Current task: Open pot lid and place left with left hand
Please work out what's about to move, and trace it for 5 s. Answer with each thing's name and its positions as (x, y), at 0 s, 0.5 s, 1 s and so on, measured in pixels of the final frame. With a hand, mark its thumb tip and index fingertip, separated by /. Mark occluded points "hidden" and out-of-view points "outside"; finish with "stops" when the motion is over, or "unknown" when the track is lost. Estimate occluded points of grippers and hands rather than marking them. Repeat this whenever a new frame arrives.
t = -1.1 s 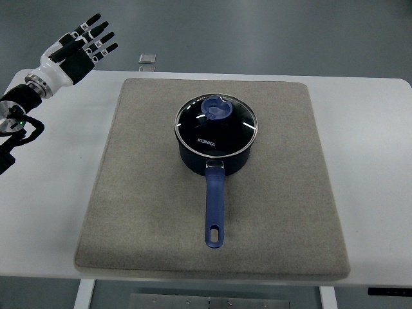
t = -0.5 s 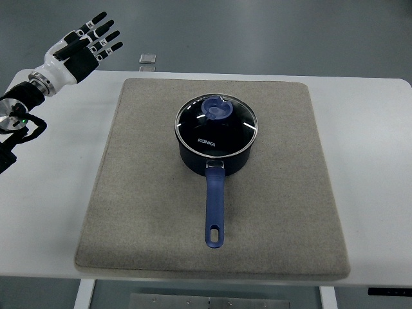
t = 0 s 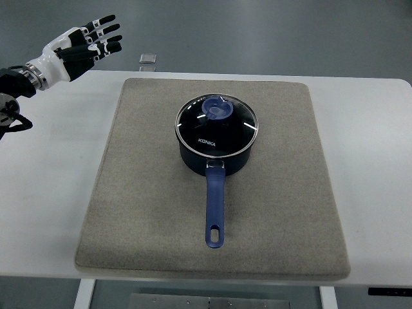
glass lid with blue knob: (216, 125) (216, 125) (216, 125) (216, 125) (216, 125) (217, 125) (218, 125) (218, 125) (213, 127) (211, 124) (208, 119)
black and white robot hand: (120, 47)/(114, 17) (142, 89)/(150, 39) (164, 97)/(193, 43) (187, 116)/(237, 83) (197, 125)/(249, 99) (198, 127)/(247, 104) (199, 127)/(241, 108) (202, 126)/(238, 108) (203, 126)/(233, 109) (202, 123)/(231, 108) (200, 119)/(227, 104)

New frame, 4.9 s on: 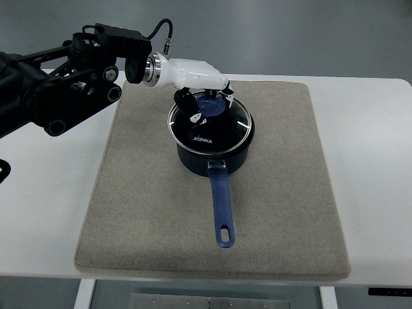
glass lid with blue knob: (210, 122) (195, 108) (158, 93) (133, 109) (126, 126) (128, 132) (127, 139) stops
black and white robot hand: (202, 122)/(229, 107) (189, 107)/(214, 92) (157, 91)/(173, 83) (135, 106)/(150, 99) (128, 123)/(142, 117) (135, 120)/(149, 104) (143, 103)/(160, 64) (136, 71)/(136, 22) (119, 46)/(109, 13) (121, 43)/(113, 22) (110, 37)/(106, 16)

